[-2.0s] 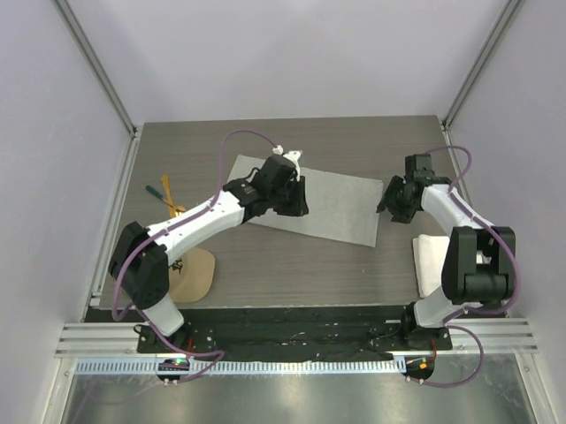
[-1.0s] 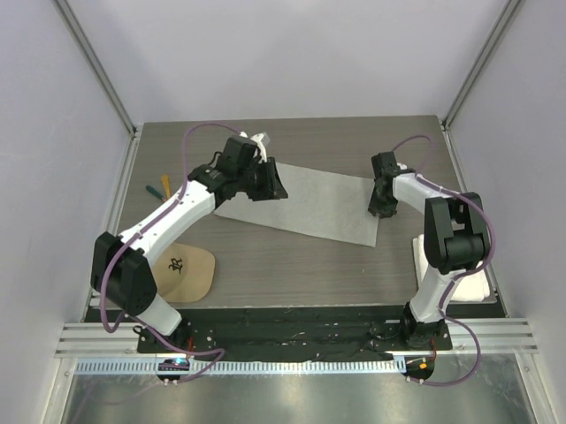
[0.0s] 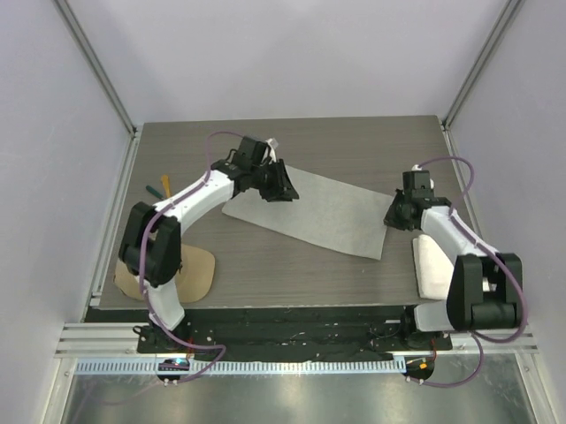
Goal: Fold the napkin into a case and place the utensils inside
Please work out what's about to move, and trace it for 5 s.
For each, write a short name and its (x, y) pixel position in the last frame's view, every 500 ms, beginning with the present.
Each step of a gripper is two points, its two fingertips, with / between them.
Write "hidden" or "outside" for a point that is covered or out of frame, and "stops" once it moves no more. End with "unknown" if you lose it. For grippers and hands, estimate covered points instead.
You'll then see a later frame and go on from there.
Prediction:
grey cloth napkin: (310, 208) (326, 217) (329, 221) (331, 225) (312, 220) (298, 218) (294, 218) stops
robot's left gripper: (292, 198)/(298, 196) (326, 193)/(330, 192) (328, 211)/(332, 210) (331, 222)/(334, 220) (305, 197)/(309, 195) (238, 199)/(243, 196) (238, 207)/(243, 204) (240, 216)/(244, 213) (240, 215)/(245, 213) (256, 215)/(266, 213) (274, 215)/(285, 216)
robot's right gripper: (389, 223)/(389, 223) (406, 230)/(406, 230) (408, 229)/(408, 229) (407, 225)/(407, 225) (360, 205)/(360, 205) (285, 198)/(285, 198) (277, 199)/(277, 199) (270, 195)/(270, 195) (267, 200)/(267, 200) (281, 195)/(294, 198) (326, 210)/(339, 214)

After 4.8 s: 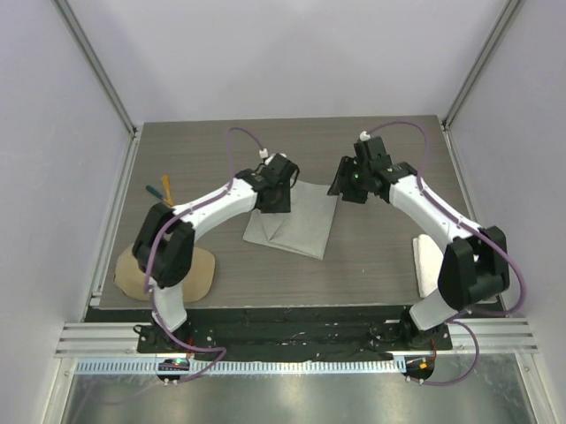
robot's left gripper: (274, 210)/(285, 210) (270, 215)/(282, 216) (270, 219)/(279, 221) (255, 222)/(256, 222) (234, 226)/(248, 224) (240, 217)/(252, 214) (247, 224)/(258, 222) (246, 223)/(258, 221) (248, 228)/(254, 227) (254, 227)/(255, 227) (247, 234)/(248, 234)
robot's right gripper: (328, 194)/(341, 198) (322, 209)/(335, 213) (320, 214)/(332, 217) (318, 218)/(329, 221) (300, 231)/(311, 233) (302, 234)/(307, 235) (302, 234)/(307, 235) (302, 233)/(306, 234) (301, 233)/(306, 234) (302, 239)/(306, 240) (313, 251)/(316, 252)

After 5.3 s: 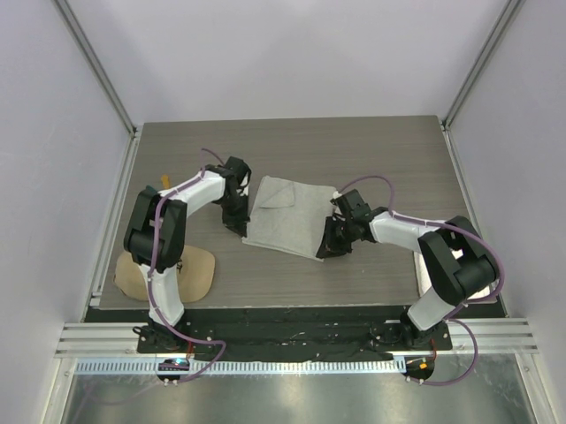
robot's left gripper: (244, 235)/(245, 235) (252, 202)/(255, 201) (282, 205)/(283, 205) (276, 185)/(277, 185) (273, 184)/(274, 184) (273, 196)/(274, 195) (272, 203)/(273, 203) (272, 205)/(273, 204) (271, 205)/(272, 205) stops
robot's right gripper: (318, 255)/(320, 256) (299, 208)/(303, 209) (297, 211)/(301, 212) (287, 202)/(293, 204) (288, 199)/(288, 199) (302, 224)/(302, 224) (320, 244)/(320, 244) (323, 253)/(323, 253) (320, 249)/(320, 249) stops

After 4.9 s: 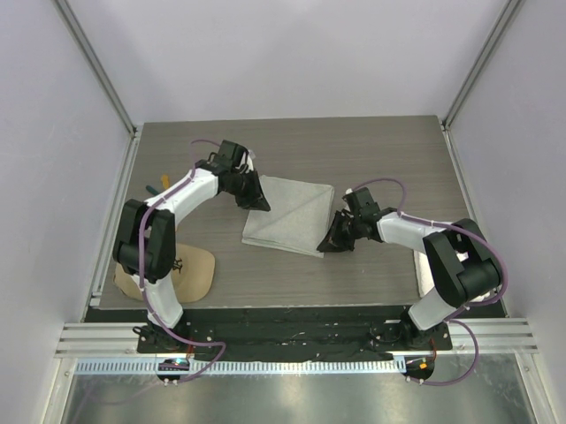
robot's left gripper: (269, 209)/(270, 208) (271, 214)/(272, 213) (264, 233)/(265, 233) (259, 231)/(259, 231) (246, 233)/(246, 233) (241, 222)/(242, 221) (254, 230)/(254, 230) (279, 224)/(279, 224) (268, 235)/(268, 235) (265, 237)/(265, 237) (267, 219)/(268, 219)
robot's right gripper: (320, 249)/(320, 249) (320, 251)/(320, 251) (321, 254)/(321, 254) (320, 254)/(320, 254) (319, 254)/(319, 254) (317, 254)/(317, 254) (312, 242)/(324, 247) (320, 202)/(328, 204) (323, 196)/(323, 196) (327, 193)/(327, 194) (330, 188)/(336, 190)

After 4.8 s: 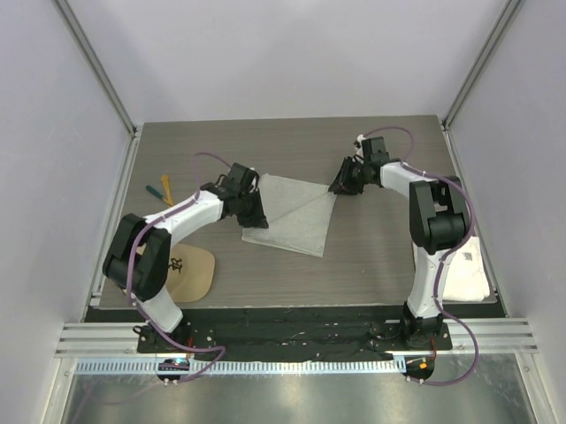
robot's left gripper: (266, 226)/(267, 225) (269, 219)/(270, 219) (287, 229)/(291, 229) (321, 235)/(331, 240) (315, 244)/(326, 251) (317, 249)/(325, 254) (320, 251)/(321, 251) (311, 243)/(312, 244) (311, 241)/(312, 241) (310, 236)/(310, 236) (310, 235)/(311, 236)
robot's right gripper: (329, 190)/(334, 192) (307, 201)/(313, 202) (324, 203)/(332, 205) (370, 190)/(384, 201) (375, 191)/(389, 204) (373, 190)/(387, 203) (363, 196)/(376, 207) (337, 200)/(350, 211) (326, 194)/(336, 205) (328, 196)/(335, 204) (332, 200)/(332, 200)

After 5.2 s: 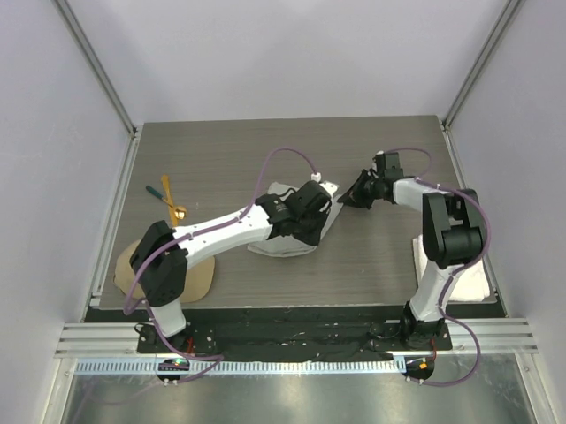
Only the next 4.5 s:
grey cloth napkin: (294, 221) (360, 233) (374, 233) (312, 233) (305, 228) (332, 225) (402, 212) (341, 236) (324, 233) (324, 233)
robot's left gripper: (318, 241)/(319, 241) (384, 251)/(385, 252) (348, 243)/(349, 243) (273, 237)/(273, 236) (262, 239)/(262, 239) (339, 228)/(339, 228) (393, 232)/(393, 232) (297, 269)/(297, 269) (265, 261)/(286, 255) (277, 258)/(291, 256)
robot's right gripper: (341, 201)/(341, 201) (406, 192)/(406, 192) (357, 175)/(357, 175) (286, 188)/(286, 188) (276, 184)/(276, 184) (348, 166)/(348, 166) (397, 155)/(397, 155) (301, 208)/(301, 208) (277, 197)/(298, 199) (346, 201)/(366, 208)

